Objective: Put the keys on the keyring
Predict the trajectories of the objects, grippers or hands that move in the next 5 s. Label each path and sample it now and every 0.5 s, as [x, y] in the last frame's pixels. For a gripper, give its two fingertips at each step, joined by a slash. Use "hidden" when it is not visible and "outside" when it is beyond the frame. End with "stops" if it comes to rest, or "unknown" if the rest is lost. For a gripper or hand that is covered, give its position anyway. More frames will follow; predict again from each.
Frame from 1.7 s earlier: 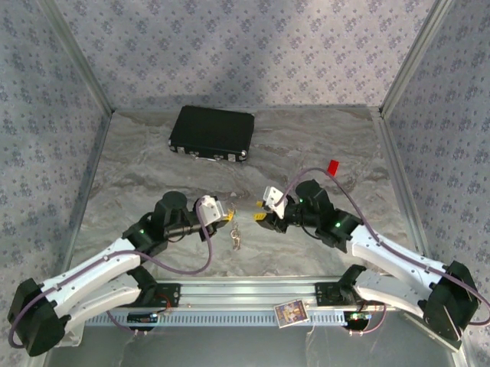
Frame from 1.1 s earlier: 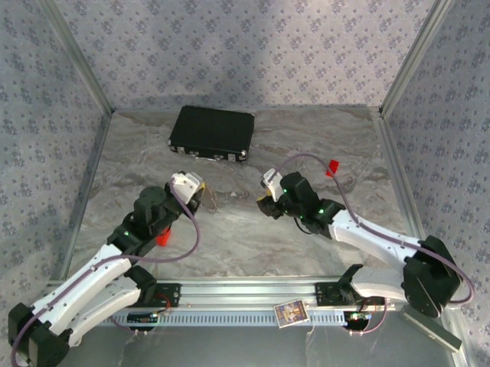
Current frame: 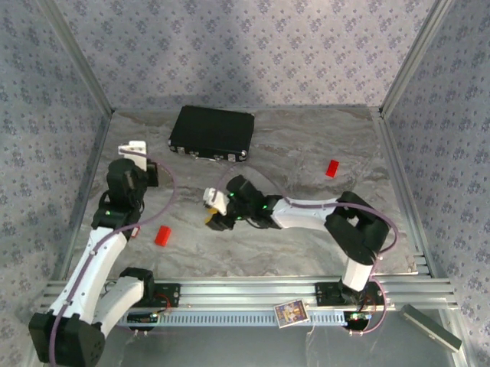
metal keyring holder with rings: hidden [165, 161] [167, 161] [167, 161] [166, 161] [165, 161] [166, 159] [164, 162] [162, 165] [179, 174] [209, 189]
key with red tag: [135, 232] [135, 232] [135, 232] [135, 232] hidden hidden hidden hidden hidden hidden [237, 243]
robot's left gripper: [145, 157]/[145, 157] [143, 145]/[143, 145] [150, 146]/[150, 146] [152, 142]/[153, 142] [153, 141]/[153, 141] [153, 142]/[153, 142] [153, 141]/[153, 141] [152, 142]/[152, 142] [149, 147]/[149, 147] [150, 147]/[150, 147] [193, 169]/[193, 169]
robot's right gripper: [206, 221]/[209, 211] [173, 237]/[174, 226] [147, 234]/[148, 220] [138, 237]/[139, 222] [134, 241]/[135, 226] [133, 240]/[134, 231] [133, 236]/[133, 233] [133, 237]/[133, 237] [142, 233]/[142, 233] [183, 240]/[183, 240] [227, 236]/[227, 236]

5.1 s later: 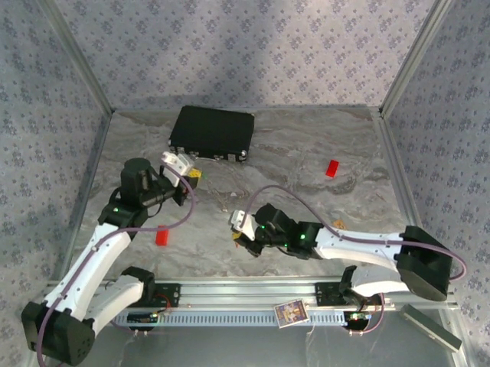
metal keyring holder with rings: [215, 192] [226, 219] [221, 216] [229, 221] [227, 219] [225, 218] [224, 217] [224, 218] [226, 219] [230, 221] [230, 221]
key with red tag: [237, 243] [248, 225] [253, 245] [250, 240] [249, 238] [249, 237] [248, 235] [244, 227] [241, 219] [240, 212] [237, 210]
robot's left gripper: [200, 174]/[200, 174] [222, 202]/[222, 202] [223, 204]/[223, 204] [221, 203]/[221, 203] [220, 202]/[220, 202] [220, 202]/[220, 202] [220, 202]/[220, 202] [220, 202]/[220, 202] [223, 203]/[223, 203] [226, 207]/[226, 207] [227, 208]/[227, 208]
robot's right gripper: [234, 236]/[234, 235] [248, 221]/[248, 220] [253, 238]/[253, 238] [250, 230]/[250, 230] [252, 227]/[253, 226] [251, 228]/[255, 227] [254, 229]/[255, 229] [253, 226]/[253, 226] [247, 211]/[247, 211] [240, 209]/[240, 209] [236, 207]/[236, 207]

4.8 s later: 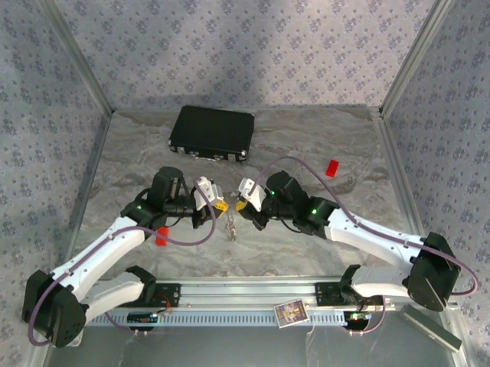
key with red tag: [237, 209] [236, 210] [234, 210] [233, 210] [233, 210] [233, 211] [233, 209] [235, 212] [242, 218] [254, 239] hidden
robot's right gripper: [237, 208]/[238, 207] [234, 208]/[234, 208] [236, 211]/[236, 211] [233, 207]/[233, 207] [235, 207]/[235, 207] [236, 205]/[236, 205] [236, 205]/[236, 205] [237, 206]/[237, 206] [249, 217]/[250, 216] [259, 232]/[259, 231] [251, 241]/[257, 236]

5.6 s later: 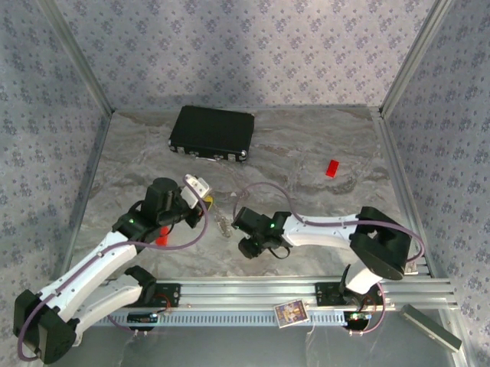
robot's right gripper: [246, 248]/[253, 243] [248, 248]/[252, 243] [255, 244]/[255, 244] [254, 241]/[254, 241] [253, 241]/[253, 241] [251, 242]/[254, 240] [250, 242]/[256, 238] [252, 245]/[258, 240] [256, 244]/[259, 241] [258, 242]/[258, 242] [253, 228]/[253, 228]

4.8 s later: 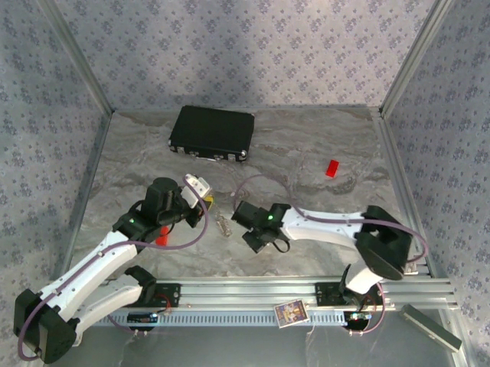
metal keyring holder with rings: [220, 218] [223, 219] [225, 220] [227, 222] [227, 222] [227, 222] [227, 222] [229, 224] stops
robot's left gripper: [211, 199]/[211, 199] [219, 205]/[219, 205] [223, 209]/[223, 209] stops
robot's right gripper: [256, 237]/[256, 236] [248, 216]/[248, 216] [237, 214]/[237, 213] [234, 211]/[234, 211] [232, 210]/[232, 209] [231, 209]/[231, 209] [230, 209]/[230, 208] [228, 209]/[228, 208] [231, 210]/[231, 210] [229, 219]/[231, 213] [240, 216]/[243, 209]

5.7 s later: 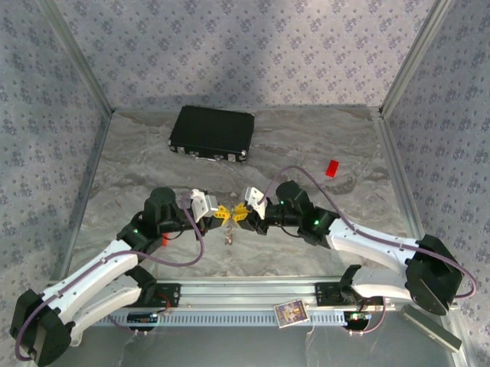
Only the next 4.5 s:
metal keyring holder with rings: [230, 226] [232, 227] [234, 228] [231, 232] [233, 230] [237, 230] stops
robot's right gripper: [233, 217]/[235, 212] [238, 214]/[240, 208] [234, 217]/[235, 212] [233, 219]/[234, 217] [234, 218]/[234, 218] [238, 218]/[238, 218] [236, 220]/[236, 220] [243, 225]/[245, 215] [238, 227]/[239, 220] [242, 224]/[242, 224]

